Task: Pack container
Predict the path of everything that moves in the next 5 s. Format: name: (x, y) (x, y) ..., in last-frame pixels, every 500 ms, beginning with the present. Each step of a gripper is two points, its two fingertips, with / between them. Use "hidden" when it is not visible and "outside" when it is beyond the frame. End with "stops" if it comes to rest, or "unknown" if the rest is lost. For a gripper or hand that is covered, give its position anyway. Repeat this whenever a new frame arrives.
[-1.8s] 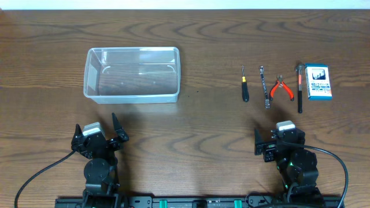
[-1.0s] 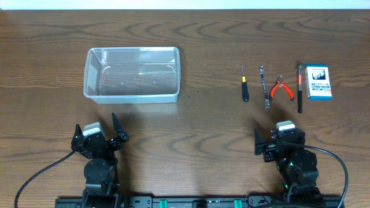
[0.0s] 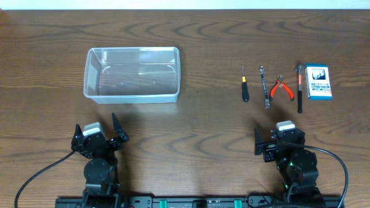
robot's right gripper: (257, 129)/(286, 123) (257, 129)/(286, 123) (257, 129)/(286, 123) (257, 129)/(286, 123) (255, 129)/(284, 122) (262, 110)/(294, 105) (220, 54)/(249, 44) (183, 57)/(210, 55) (168, 62)/(192, 61) (169, 73)/(185, 74) (175, 83)/(182, 83)

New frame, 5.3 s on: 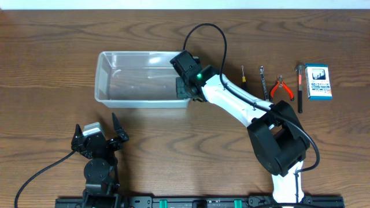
clear plastic container: (143, 79) (159, 84) (165, 84) (165, 84) (169, 84) (176, 84) stops
robot's right gripper: (186, 90)/(189, 90) (213, 81)/(220, 81) (219, 79)/(227, 79) (206, 76)/(220, 75) (209, 86)/(217, 85) (221, 88)/(228, 88) (220, 66)/(240, 68) (304, 57)/(328, 62) (324, 74)/(351, 81) (311, 83)/(337, 87) (307, 84)/(326, 87)

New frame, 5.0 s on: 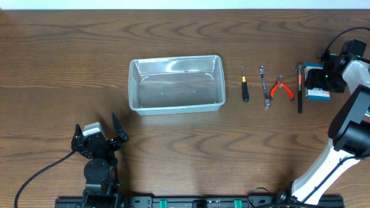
blue and white box: (317, 81) (318, 88) (294, 67) (250, 71) (205, 76) (206, 77) (207, 78) (207, 79) (205, 84) (203, 87) (203, 87)
robot's right gripper: (307, 84)/(326, 87) (309, 87)/(326, 92) (259, 40)/(280, 42) (191, 64)/(211, 66) (195, 76)/(214, 77) (196, 79)/(215, 80) (198, 79)/(217, 80) (196, 80)/(216, 80) (192, 78)/(219, 77) (225, 39)/(256, 41) (297, 39)/(330, 49)

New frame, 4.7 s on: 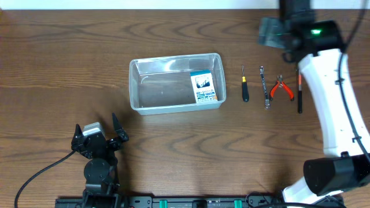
small hammer with black grip: (300, 88) (300, 88) (300, 88) (300, 88) (300, 88) (300, 88) (299, 89) (297, 88) (271, 55) (226, 56) (180, 58)
robot's right gripper: (268, 30)/(301, 37) (308, 42)/(342, 52) (311, 66)/(341, 74) (299, 72)/(327, 75) (296, 76)/(321, 80) (290, 86)/(308, 90) (297, 87)/(300, 88) (298, 90)/(299, 90) (256, 51)/(257, 51) (187, 59)/(187, 58) (176, 62)/(176, 62)

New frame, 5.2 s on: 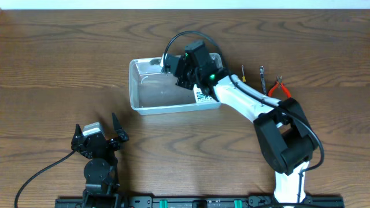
small hammer with black grip: (176, 65) (176, 74) stops
red-handled pliers: (279, 90) (279, 90) (279, 90) (279, 90) (279, 90) (279, 90) (279, 90) (279, 88) (281, 66) (206, 49) (171, 65)
robot's right gripper: (173, 70)/(173, 69) (165, 80)/(168, 70) (187, 51)/(199, 41) (274, 49)/(295, 53) (288, 56)/(312, 63) (292, 93)/(313, 93) (286, 97)/(298, 97) (288, 95)/(289, 95) (290, 72)/(291, 72) (212, 44)/(213, 44) (177, 70)/(178, 69)

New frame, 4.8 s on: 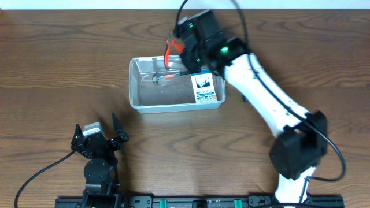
red-handled pliers: (174, 51) (167, 86) (162, 91) (157, 96) (154, 99) stops
silver wrench: hidden (263, 87) (263, 87) (263, 87) (263, 87) (263, 87) (263, 87) (262, 87) (262, 84) (261, 66) (182, 59)
robot's right gripper: (184, 53)/(185, 53) (177, 78)/(177, 77) (167, 87)/(167, 86) (163, 93)/(163, 82) (199, 53)/(218, 38) (267, 68)/(285, 70) (257, 88)/(270, 89) (258, 95)/(267, 96) (262, 95)/(263, 95) (264, 79)/(264, 79) (183, 63)/(184, 62)

